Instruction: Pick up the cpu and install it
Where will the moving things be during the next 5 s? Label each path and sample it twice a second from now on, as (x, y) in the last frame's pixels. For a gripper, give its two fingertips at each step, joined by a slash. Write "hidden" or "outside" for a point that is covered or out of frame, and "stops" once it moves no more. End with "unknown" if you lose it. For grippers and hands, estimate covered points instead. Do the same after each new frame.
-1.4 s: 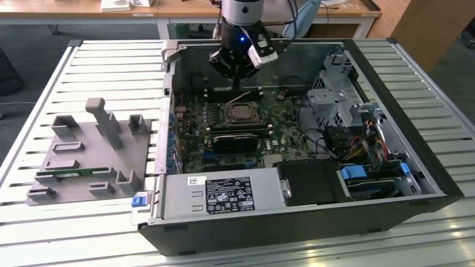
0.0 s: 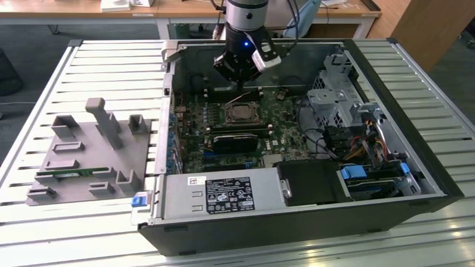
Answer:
gripper: (239, 95)/(238, 95) (240, 95)/(239, 95) (240, 95)/(240, 95) (241, 96)/(241, 96) (242, 97)/(242, 97) (243, 98)/(243, 98) (244, 100)/(243, 100) stops

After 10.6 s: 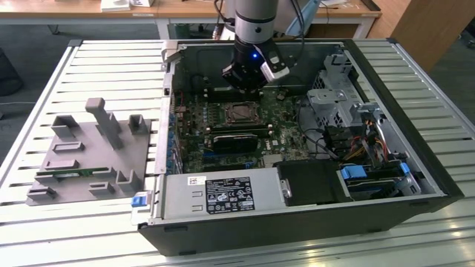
gripper: (246, 102)/(246, 102) (246, 102)/(246, 102) (247, 95)/(247, 95) (247, 91)/(247, 91) (248, 95)/(248, 95) (249, 101)/(249, 101) (249, 104)/(249, 104) (249, 109)/(249, 109) (249, 113)/(249, 113) (247, 114)/(246, 114) (245, 116)/(245, 116)

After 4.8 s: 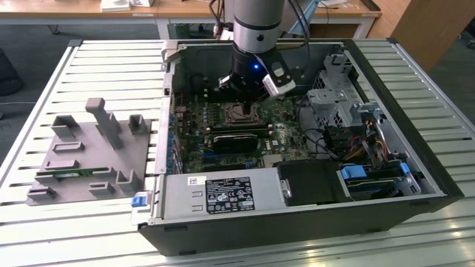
gripper: (246, 115)/(246, 115) (243, 117)/(243, 117) (240, 119)/(240, 119) (239, 121)/(239, 121) (238, 122)/(238, 123) (235, 123)/(235, 123) (234, 124)/(233, 124) (233, 125)/(233, 125) (232, 126)/(232, 126) stops

